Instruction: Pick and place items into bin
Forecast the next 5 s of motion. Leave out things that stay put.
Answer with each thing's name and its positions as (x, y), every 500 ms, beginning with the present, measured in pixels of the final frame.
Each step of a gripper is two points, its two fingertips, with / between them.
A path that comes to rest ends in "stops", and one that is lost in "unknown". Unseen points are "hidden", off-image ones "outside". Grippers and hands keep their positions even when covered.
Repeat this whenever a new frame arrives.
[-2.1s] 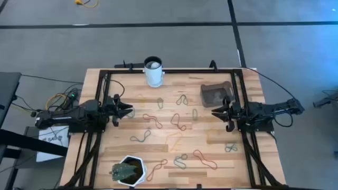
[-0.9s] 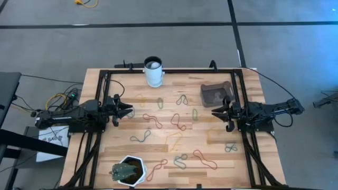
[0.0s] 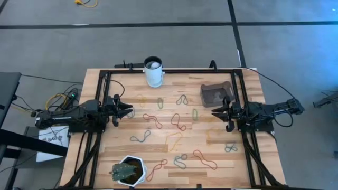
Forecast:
robot's left gripper: (133, 107)/(133, 110) (133, 107)/(133, 110) (133, 107)/(133, 110) (133, 107)/(133, 110) (133, 107)/(133, 110) (133, 105)/(133, 108) (129, 95)/(130, 98) (120, 83)/(122, 86) (134, 85)/(136, 89) (136, 88)/(139, 92) (136, 89)/(139, 92)
robot's right gripper: (212, 113)/(211, 111) (212, 113)/(211, 111) (212, 113)/(211, 111) (212, 113)/(211, 111) (212, 113)/(211, 111) (212, 112)/(212, 109) (215, 101)/(216, 98) (220, 96)/(221, 93) (201, 107)/(202, 104) (207, 123)/(208, 118) (209, 122)/(210, 117)

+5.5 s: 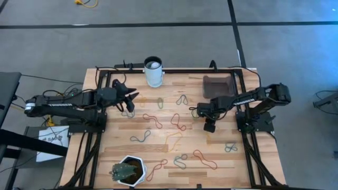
yellow rubber band: hidden hidden (214, 82) (212, 81) (208, 81) hidden hidden hidden (208, 87) stops
robot's left gripper: (137, 89)/(139, 93) (137, 90)/(139, 93) (137, 90)/(139, 93) (137, 90)/(139, 93) (135, 92)/(137, 95) (135, 92)/(137, 95) (135, 92)/(137, 95) (135, 92)/(137, 95) (135, 94)/(137, 96) (139, 98)/(141, 100) (142, 99)/(145, 101)
robot's right gripper: (209, 122)/(209, 121) (205, 120)/(205, 120) (212, 86)/(212, 86) (215, 70)/(215, 70) (214, 80)/(214, 80) (216, 89)/(216, 89) (213, 86)/(213, 85) (217, 93)/(217, 91) (207, 100)/(207, 98) (202, 121)/(201, 119) (200, 127)/(199, 126)

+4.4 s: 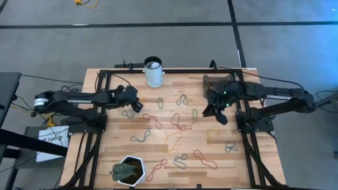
yellow rubber band: (140, 100) hidden hidden (152, 100) (158, 95) (159, 100) (157, 103) (155, 105) (155, 105) (156, 103) (157, 102)
robot's left gripper: (137, 96)/(139, 98) (142, 99)/(145, 101) (143, 100)/(144, 101) (150, 97)/(150, 97) (161, 87)/(161, 87) (156, 96)/(156, 96) (155, 99)/(155, 99) (154, 101)/(154, 101) (154, 101)/(154, 101) stops
robot's right gripper: (203, 117)/(202, 115) (200, 127)/(199, 125) (198, 127)/(197, 125) (198, 127)/(197, 125) (191, 124)/(190, 122) (167, 105)/(167, 102) (158, 102)/(158, 100) (155, 101)/(156, 98) (156, 102)/(156, 99) stops

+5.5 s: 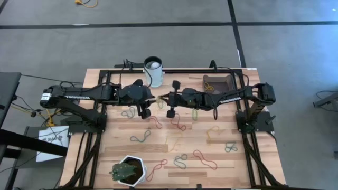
yellow rubber band: (158, 101) (189, 90) (207, 76) (207, 81) (207, 82) stops
robot's right gripper: (159, 96)/(159, 96) (199, 72)/(199, 72) (212, 73)/(212, 73) (210, 82)/(210, 82) (209, 84)/(210, 83) (212, 84)/(214, 82) (212, 115)/(212, 113) (211, 135)/(210, 133) (210, 131)/(210, 129) (210, 131)/(210, 129) (207, 128)/(207, 128)

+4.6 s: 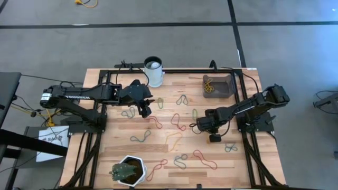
yellow rubber band: (212, 134) (211, 132) hidden hidden hidden hidden hidden (208, 92) stops
robot's left gripper: (153, 96)/(154, 100) (153, 96)/(154, 100) (153, 96)/(154, 100) (153, 96)/(154, 100) (153, 96)/(154, 100) (153, 96)/(154, 100) (153, 96)/(154, 100) (147, 97)/(148, 101) (147, 103)/(148, 107) (147, 106)/(148, 109) (147, 106)/(148, 109)
robot's right gripper: (209, 131)/(208, 129) (205, 127)/(205, 126) (207, 90)/(207, 90) (220, 72)/(220, 72) (213, 87)/(213, 87) (210, 94)/(211, 93) (208, 91)/(209, 89) (202, 79)/(203, 77) (194, 115)/(193, 113) (178, 131)/(177, 128) (170, 136)/(169, 134)

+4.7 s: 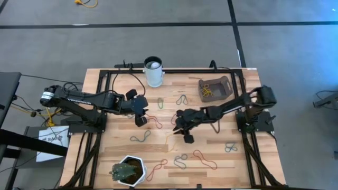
yellow rubber band: (174, 141) (174, 141) (174, 141) (173, 141) (173, 140) (186, 119) (215, 84) (211, 86) (207, 89) (205, 90) (205, 91)
robot's right gripper: (173, 134)/(173, 132) (170, 137)/(170, 134) (171, 134)/(171, 132) (172, 137)/(172, 135) (171, 136)/(171, 136) (182, 112)/(182, 112) (214, 79)/(214, 79) (209, 83)/(210, 83) (207, 89)/(207, 89) (206, 91)/(207, 89) (208, 83)/(210, 81)

